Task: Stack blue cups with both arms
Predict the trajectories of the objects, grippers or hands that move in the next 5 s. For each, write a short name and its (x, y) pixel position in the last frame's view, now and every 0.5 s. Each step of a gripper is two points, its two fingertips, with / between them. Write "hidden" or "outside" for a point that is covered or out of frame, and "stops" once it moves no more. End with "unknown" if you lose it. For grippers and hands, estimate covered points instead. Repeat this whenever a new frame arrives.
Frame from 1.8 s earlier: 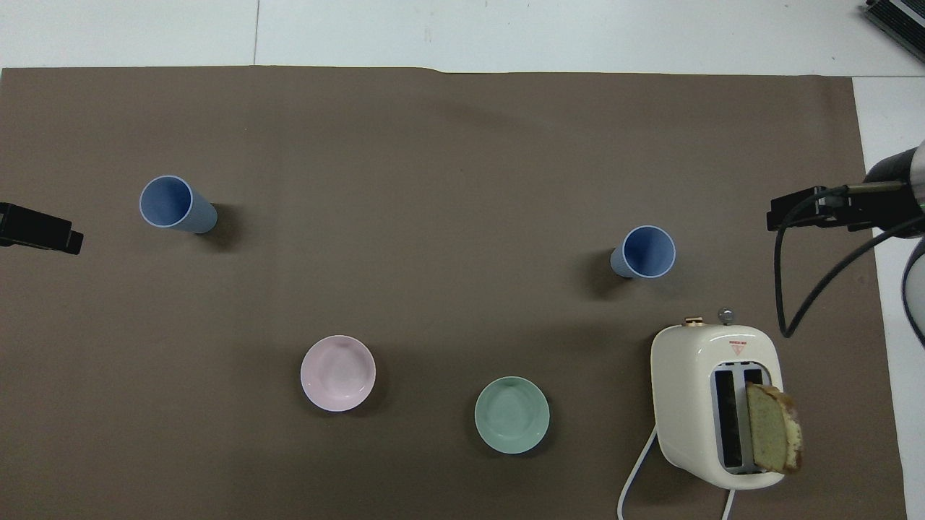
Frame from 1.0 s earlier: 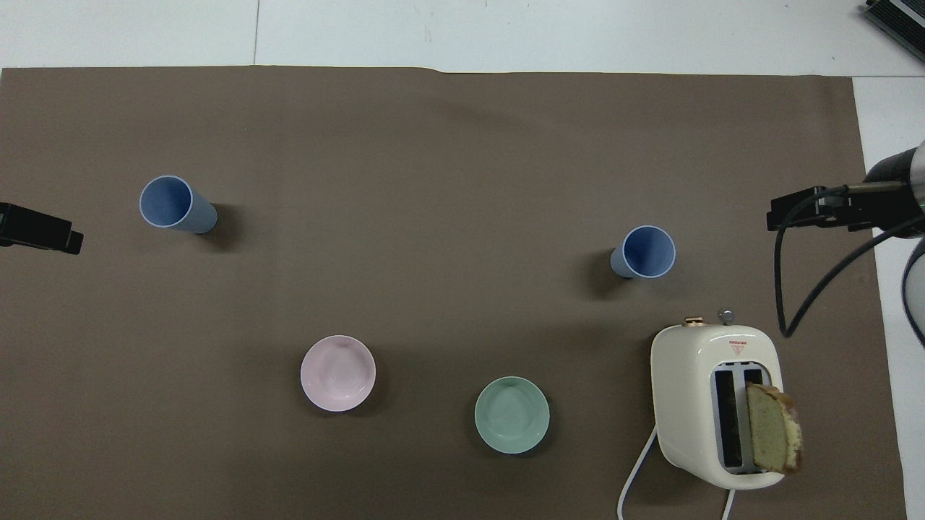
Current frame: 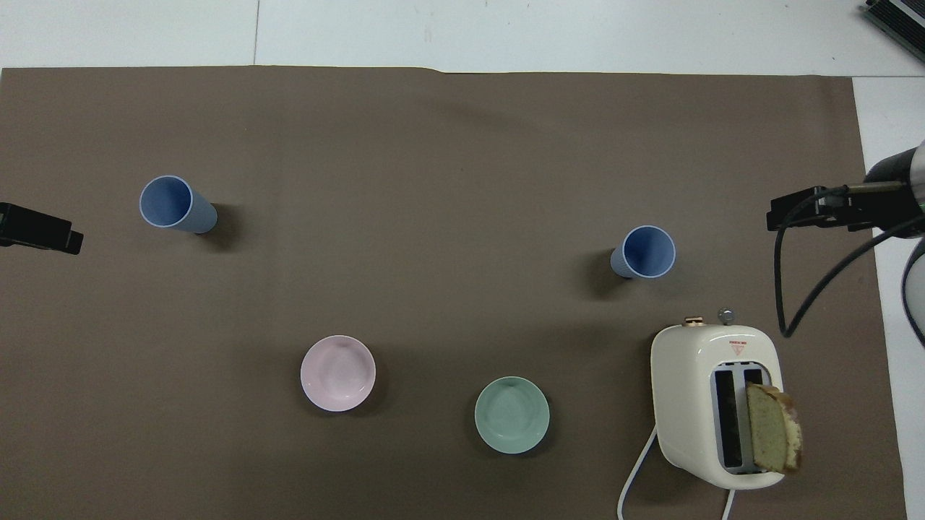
blue cup: (176, 205) (176, 205) (176, 205) (176, 205) (176, 205) (176, 205) (176, 205) (176, 205) (189, 213) (341, 229) (414, 263)
robot's left gripper: (70, 241)/outside (69, 241)/outside (69, 240)/outside (73, 217)/outside (128, 174)/(59, 169) (147, 180)/(87, 177) (157, 197)/(102, 196) (161, 214)/(139, 213) (204, 210)/(201, 210) (325, 227)/(322, 227) (393, 260)/(390, 259)
robot's right gripper: (851, 221)/(774, 221) (851, 221)/(774, 221) (851, 221)/(774, 221) (851, 221)/(774, 221) (851, 221)/(774, 221) (870, 222)/(792, 219) (864, 220)/(786, 219) stops

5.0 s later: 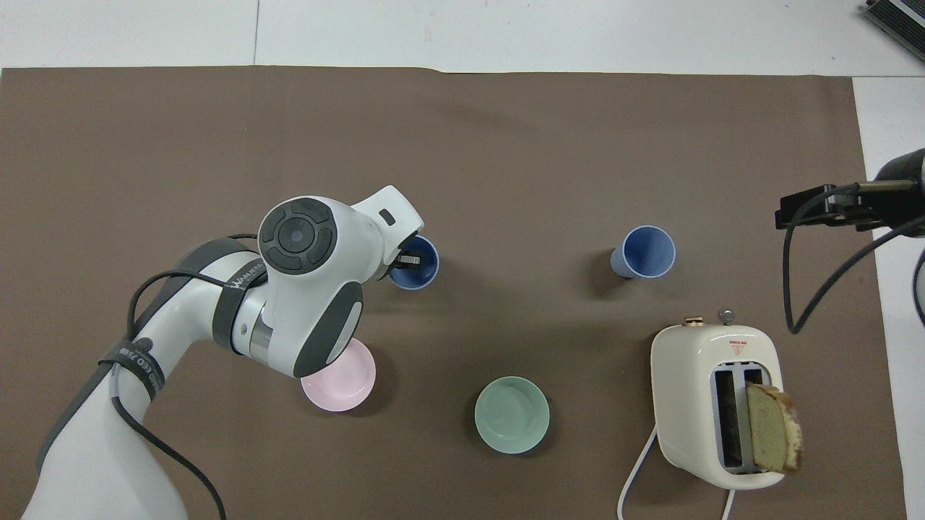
blue cup: (643, 253) (643, 253) (643, 253) (643, 253) (643, 253) (643, 253) (642, 249) (642, 244) (652, 228) (657, 217) (572, 221)
robot's left gripper: (391, 258)/(388, 258) (402, 259)/(370, 257) (384, 240)/(329, 241) (252, 213)/(188, 211) (115, 198)/(39, 190) (70, 206)/outside (78, 212)/outside (79, 212)/outside (79, 213)/outside (79, 215)/outside (75, 216)/outside
robot's right gripper: (860, 221)/(782, 220) (859, 222)/(781, 220) (829, 220)/(757, 219) (785, 221)/(722, 220) (737, 226)/(679, 226) (701, 237)/(647, 239) (675, 245)/(656, 245) (666, 243)/(663, 243) (683, 225)/(680, 225) (669, 215)/(665, 215) (593, 227)/(589, 226)

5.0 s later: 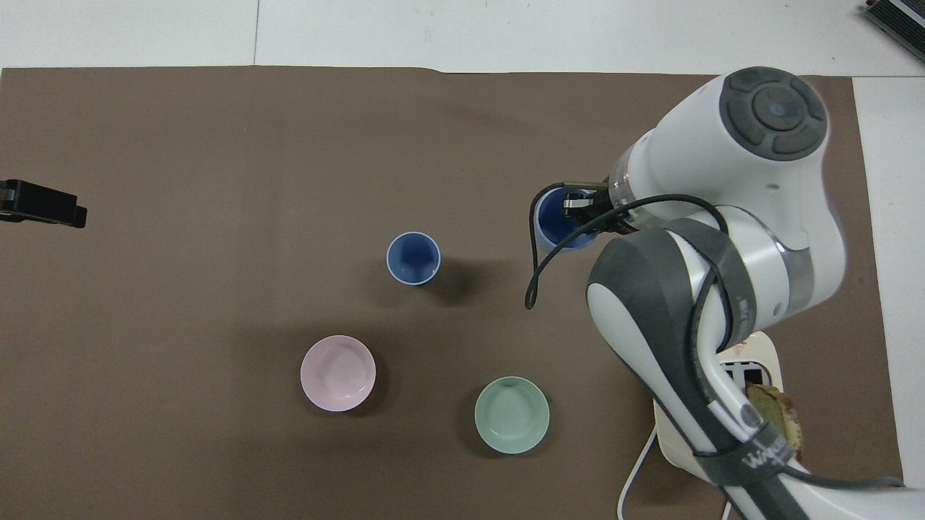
blue cup: (567, 221) (483, 230) (425, 232) (408, 233) (409, 233) (411, 240) (413, 257) stops
robot's right gripper: (588, 228)/(584, 227) (511, 238)/(508, 238) (452, 234)/(449, 233) (439, 238)/(436, 238) (441, 241)/(438, 241) (443, 247)/(440, 246) (455, 251)/(424, 245) (510, 251)/(447, 238) (656, 219)/(582, 212) (800, 199)/(721, 194) (871, 191)/(792, 188)

